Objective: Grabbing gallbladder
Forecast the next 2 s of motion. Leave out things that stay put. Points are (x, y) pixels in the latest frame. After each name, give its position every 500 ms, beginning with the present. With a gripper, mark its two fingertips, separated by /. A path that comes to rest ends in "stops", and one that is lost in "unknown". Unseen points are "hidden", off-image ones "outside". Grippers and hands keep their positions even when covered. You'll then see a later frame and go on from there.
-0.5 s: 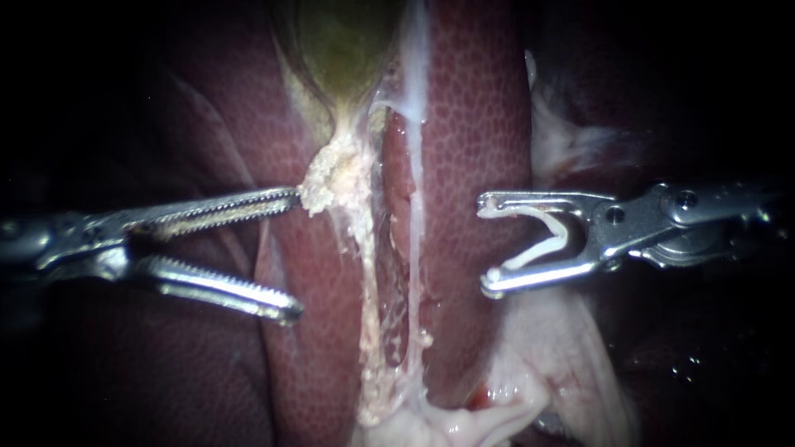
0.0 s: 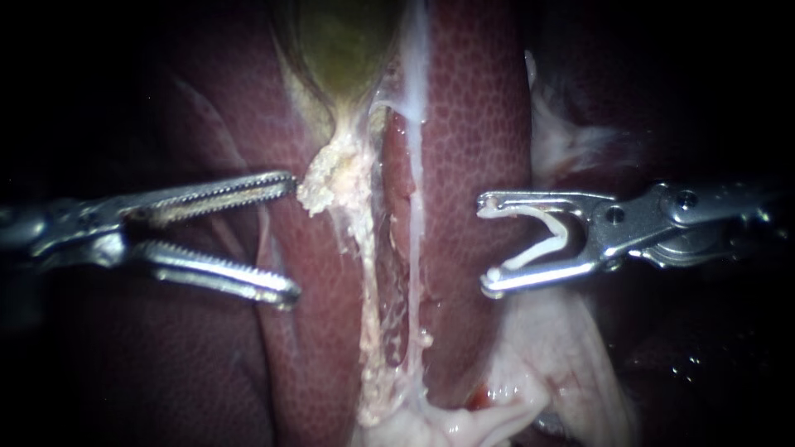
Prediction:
green gallbladder: (344, 72) (344, 72) (348, 68) (342, 65) (335, 57)
left gripper: (293, 181)/(296, 297) (332, 128)/(339, 235) (353, 175)/(354, 184) (326, 165)/(326, 172) (283, 128)/(283, 137)

